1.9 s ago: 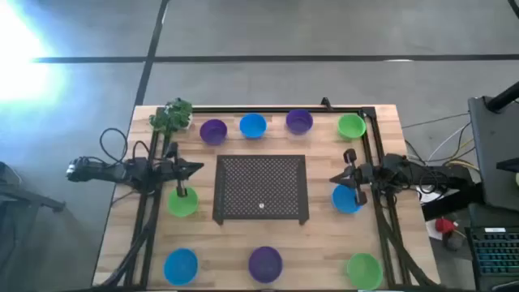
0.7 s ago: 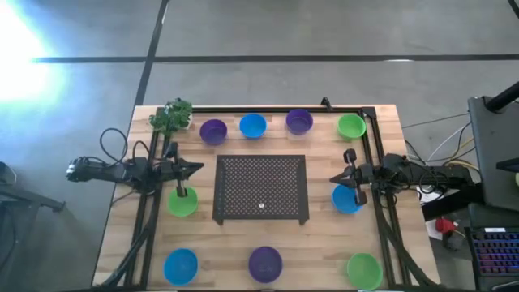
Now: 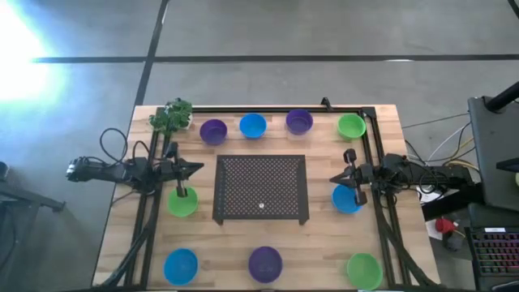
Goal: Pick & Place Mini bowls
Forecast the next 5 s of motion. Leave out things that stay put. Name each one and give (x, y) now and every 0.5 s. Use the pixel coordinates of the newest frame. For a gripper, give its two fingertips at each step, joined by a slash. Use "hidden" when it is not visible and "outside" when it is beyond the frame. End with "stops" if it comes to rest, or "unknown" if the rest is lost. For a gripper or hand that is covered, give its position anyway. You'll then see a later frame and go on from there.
robot's right gripper: (330, 180)/(330, 180) (330, 179)/(330, 179) (339, 170)/(339, 170) (347, 157)/(347, 157) (348, 146)/(348, 146) (345, 127)/(345, 127) (331, 127)/(332, 127) (333, 126)/(333, 126) (339, 124)/(339, 124) (341, 122)/(341, 122) (337, 126)/(342, 124)

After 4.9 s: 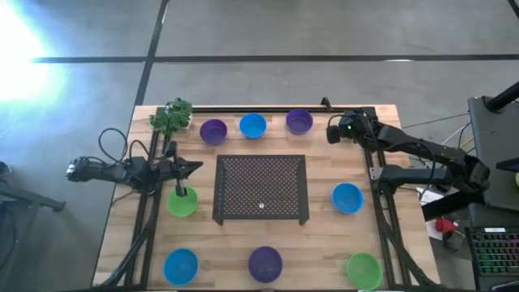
green mini bowl: (351, 126) (350, 127) (348, 129) (346, 129) (346, 128) (341, 124) (325, 130) (306, 154) (298, 170) (296, 176) (294, 183)
robot's right gripper: (340, 123)/(344, 122) (340, 129)/(346, 128) (338, 134)/(344, 133) (338, 135)/(341, 134) (341, 131)/(341, 131) (334, 128)/(334, 128) (319, 140)/(319, 140) (303, 173)/(303, 173) (298, 193)/(298, 193) (298, 196)/(298, 196) (298, 201)/(298, 201)

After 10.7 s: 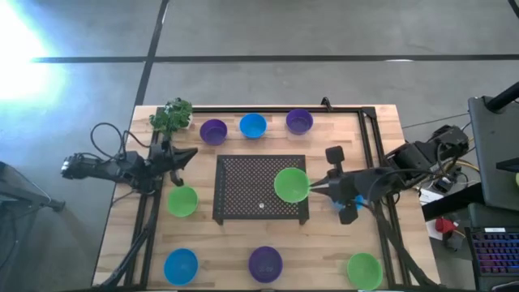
robot's left gripper: (201, 152)/(201, 152) (203, 152)/(203, 152) (208, 181)/(208, 181) (201, 207)/(201, 207) (194, 236)/(194, 236) (189, 237)/(189, 237) (186, 237)/(186, 237) (186, 240)/(186, 240) (190, 233)/(190, 233) (186, 233)/(186, 233) (188, 237)/(188, 237)

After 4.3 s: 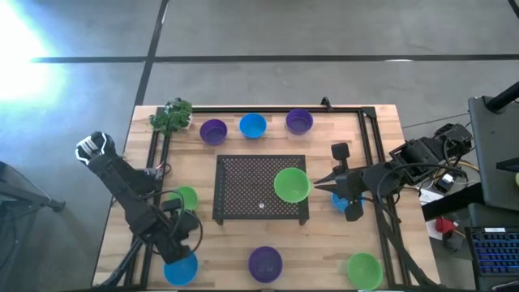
blue mini bowl: (181, 267) (181, 267) (181, 267) (181, 267) (181, 267) (181, 267) (181, 267) (181, 267) (184, 269) (193, 271) (211, 256)
robot's left gripper: (189, 231)/(189, 231) (188, 238)/(188, 238) (188, 235)/(188, 237) (190, 243)/(190, 247) (188, 250)/(188, 253) (187, 248)/(186, 251) (188, 250)/(188, 253) (189, 251)/(189, 254) (190, 253)/(190, 253) (195, 257)/(195, 257) (210, 242)/(210, 242)

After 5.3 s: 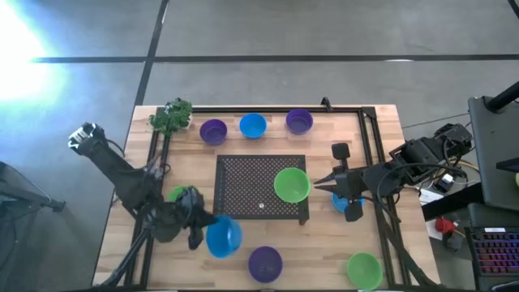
blue mini bowl: (224, 236) (238, 198) (247, 189) (251, 186) (254, 183) (256, 186) stops
robot's left gripper: (219, 218)/(219, 218) (231, 182)/(231, 182) (244, 171)/(244, 171) (245, 170)/(245, 170) (246, 168)/(246, 168) (247, 171)/(247, 171) (251, 170)/(252, 172) (253, 164)/(254, 167) (229, 139)/(231, 142) (208, 123)/(211, 125) (194, 120)/(197, 121)

